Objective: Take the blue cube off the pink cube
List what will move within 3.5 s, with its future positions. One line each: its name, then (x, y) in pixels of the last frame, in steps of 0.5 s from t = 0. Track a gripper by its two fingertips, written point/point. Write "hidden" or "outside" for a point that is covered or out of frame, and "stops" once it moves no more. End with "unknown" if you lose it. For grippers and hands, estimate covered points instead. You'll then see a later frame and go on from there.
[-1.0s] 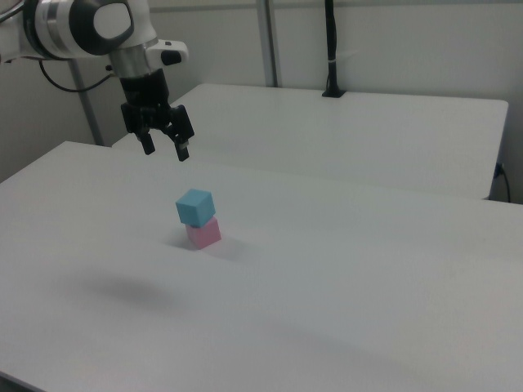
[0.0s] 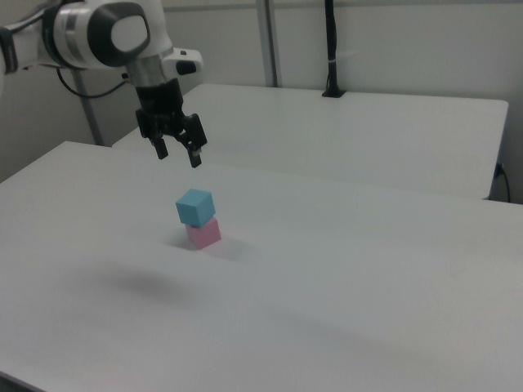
blue cube: (195, 207) (195, 207) (195, 207) (188, 208) (155, 208) (130, 211) (130, 218) (131, 222)
gripper: (197, 165)/(167, 158) (202, 192)/(172, 186) (202, 207)/(173, 202) (202, 207)/(185, 205) (179, 200)/(162, 198) (135, 213)/(118, 211) (139, 205)/(113, 202) (176, 167)/(147, 164)

